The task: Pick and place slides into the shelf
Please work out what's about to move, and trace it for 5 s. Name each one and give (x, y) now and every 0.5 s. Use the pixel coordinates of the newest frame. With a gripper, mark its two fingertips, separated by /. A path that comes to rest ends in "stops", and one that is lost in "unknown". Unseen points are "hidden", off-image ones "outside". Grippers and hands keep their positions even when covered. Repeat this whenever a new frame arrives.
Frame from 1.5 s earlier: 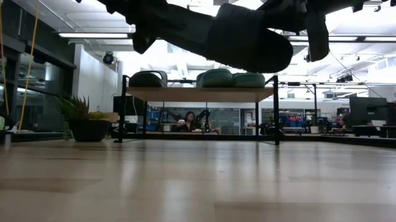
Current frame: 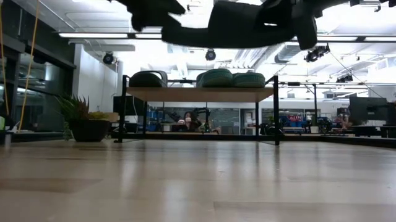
black slide sandal: (229, 28) (221, 31) (212, 34) (205, 41) (199, 50) (193, 58) (188, 62) (183, 67) (179, 72) stops
robot's left gripper: (181, 26)/(186, 16) outside outside stops
robot's right gripper: (249, 17)/(249, 17) (243, 4)/(243, 4) (235, 23)/(235, 23) (213, 38)/(213, 38) (202, 45)/(202, 45) (202, 51)/(202, 51) (196, 59)/(196, 59) (195, 61)/(195, 61) (185, 65)/(191, 61) (186, 65)/(195, 55) (184, 61)/(194, 51)

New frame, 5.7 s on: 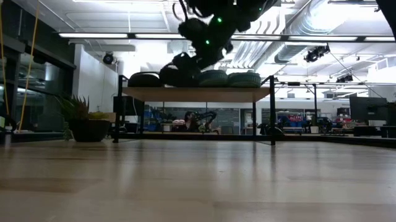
robot's right gripper: (185, 76)/(199, 68) (186, 73)/(200, 66) (186, 64)/(199, 58) (174, 55)/(186, 53) (178, 62)/(188, 59) (179, 66)/(189, 62) (184, 68)/(195, 63) (178, 68)/(186, 65) (181, 80)/(191, 73) (178, 81)/(188, 74) (174, 78)/(183, 72)

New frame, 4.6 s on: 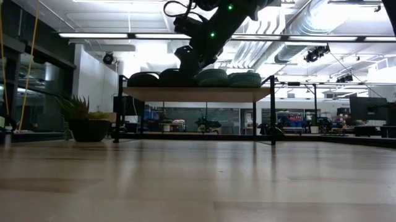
robot's right gripper: (178, 81)/(188, 74) (173, 77)/(182, 71) (172, 72)/(182, 66) (178, 73)/(189, 65) (177, 72)/(187, 63) (173, 53)/(181, 52) (183, 47)/(185, 55) (185, 24)/(186, 37) (184, 30)/(187, 41) (183, 31)/(187, 44) (196, 17)/(198, 31)

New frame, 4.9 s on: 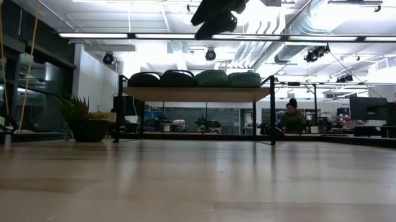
robot's left gripper: outside outside outside (158, 7)/outside (155, 9)/(151, 0) (137, 2)/outside outside outside outside (121, 3)/outside (122, 18)/(117, 9)
robot's right gripper: (194, 25)/(196, 39) outside/(206, 16) (214, 4)/(213, 20) outside/(240, 9) outside outside outside outside outside outside outside/(317, 4)

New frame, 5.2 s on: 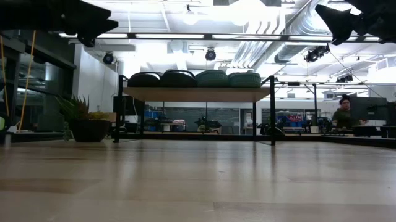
robot's left gripper: (119, 23)/(113, 15) (107, 31)/(101, 23) (105, 39)/(99, 31) (107, 45)/(101, 39) (107, 53)/(102, 48) stops
robot's right gripper: outside/(315, 8) outside/(315, 8) outside/(313, 12) outside/(312, 14) (315, 32)/(304, 43) (316, 50)/(304, 56) stops

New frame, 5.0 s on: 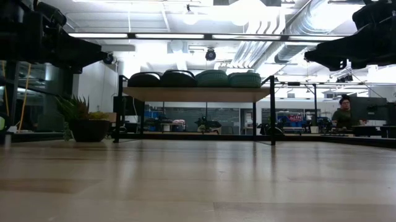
robot's left gripper: (107, 56)/(103, 51) (107, 56)/(103, 51) (107, 56)/(103, 51) (108, 55)/(104, 49) (104, 54)/(96, 45) (102, 57)/(100, 54) stops

